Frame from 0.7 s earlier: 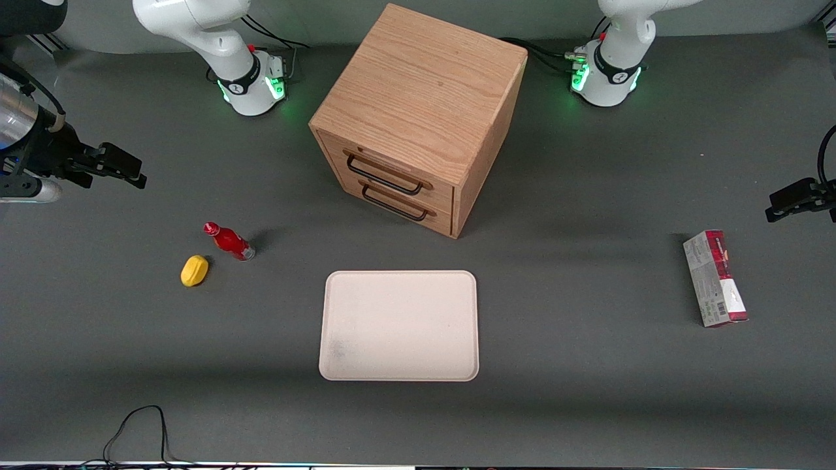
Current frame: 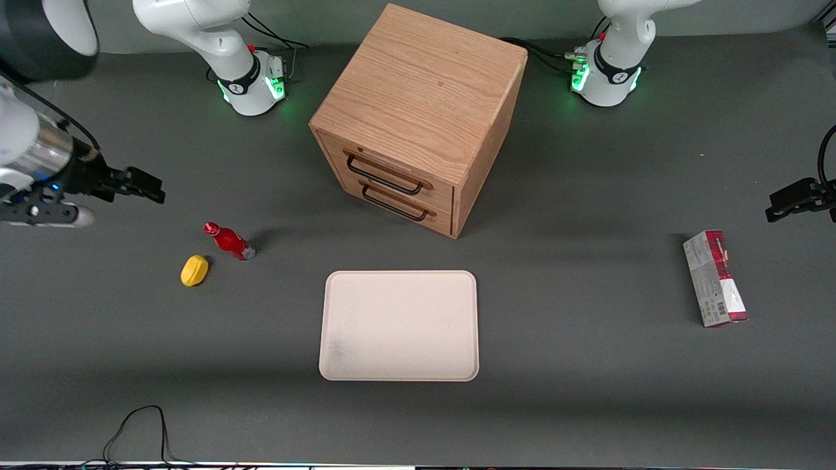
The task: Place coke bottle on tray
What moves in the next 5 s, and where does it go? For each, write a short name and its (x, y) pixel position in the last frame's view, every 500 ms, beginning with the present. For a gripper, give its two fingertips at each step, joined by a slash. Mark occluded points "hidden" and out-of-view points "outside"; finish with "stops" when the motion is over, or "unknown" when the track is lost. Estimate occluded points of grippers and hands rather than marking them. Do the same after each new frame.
red coke bottle: (230, 242) (230, 242) (230, 242) (230, 242) (230, 243) (213, 238) (180, 229) (198, 242) (257, 275) (300, 307) (344, 339)
gripper: (116, 197)/(162, 199) (171, 229)/(209, 230) (196, 232)/(231, 232) (201, 234)/(229, 234) (211, 236)/(223, 236) (197, 236)/(209, 236) (135, 210)/(151, 210) (163, 238)/(181, 237) (252, 276)/(269, 275) (313, 324)/(327, 324) (326, 335)/(339, 335)

